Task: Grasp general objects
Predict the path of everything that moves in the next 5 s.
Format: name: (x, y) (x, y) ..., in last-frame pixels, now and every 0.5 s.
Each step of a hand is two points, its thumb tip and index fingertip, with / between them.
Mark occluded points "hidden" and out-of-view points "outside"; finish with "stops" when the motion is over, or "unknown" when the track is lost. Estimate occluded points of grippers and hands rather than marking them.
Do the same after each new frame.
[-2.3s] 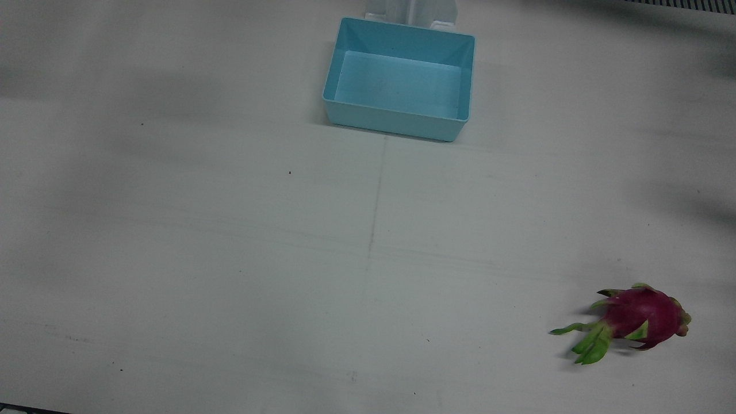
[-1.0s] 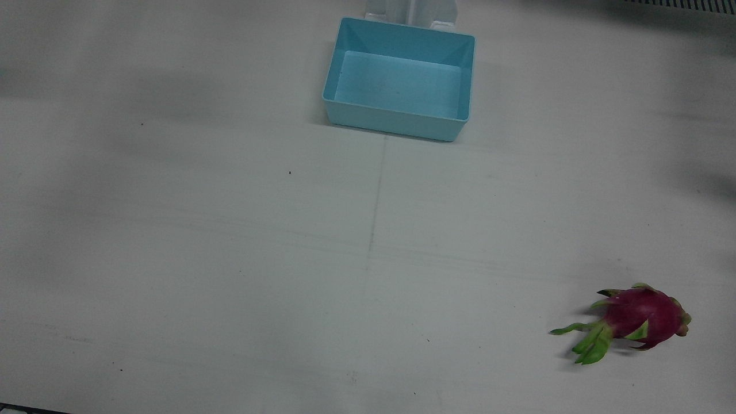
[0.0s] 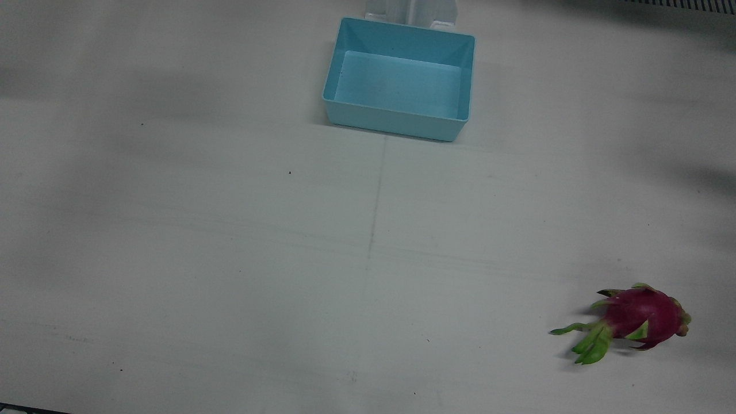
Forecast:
white five-fingered robot hand: outside outside outside outside outside (655, 270)/(630, 331) (668, 275)/(634, 341) (669, 278)/(628, 344) (661, 280)/(614, 339) (655, 284)/(606, 337) (652, 289)/(608, 333)

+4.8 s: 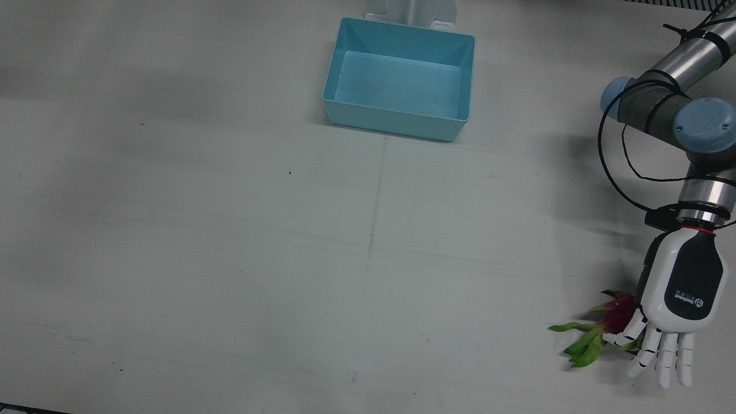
pink dragon fruit: (635, 323) (638, 323) (638, 318) (637, 308) (634, 294) (628, 278) (581, 236) (534, 193) (493, 140) (453, 85) (413, 30)
white five-fingered robot hand: (653, 287)/(605, 338) (651, 290)/(613, 325) (649, 291)/(616, 311) (647, 284)/(616, 298) (644, 272)/(615, 286) (638, 256)/(610, 272) (588, 214)/(555, 232) (538, 172)/(501, 192) (490, 122)/(455, 134) (442, 70)/(412, 74) (395, 18)/(368, 14)

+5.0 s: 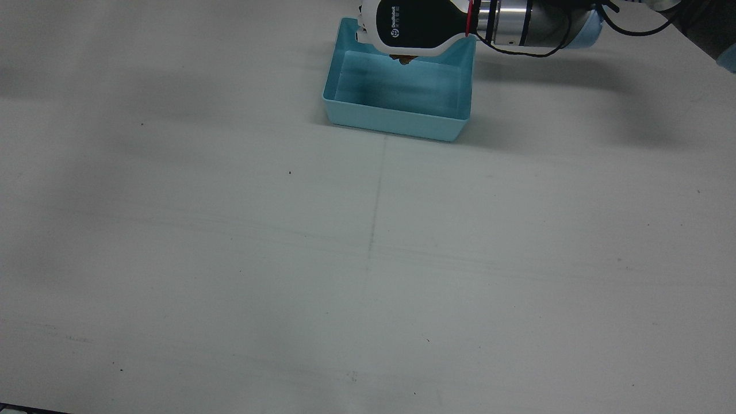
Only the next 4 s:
pink dragon fruit: (409, 25) (417, 47) (426, 70) (432, 86) stops
white five-fingered robot hand: (391, 14)/(365, 9) (390, 11)/(357, 6) (388, 9)/(349, 3) (400, 18)/(361, 16) (442, 55)/(417, 66) (487, 108)/(466, 128) (556, 172)/(537, 203) (640, 235)/(628, 281) (692, 275)/(685, 329)

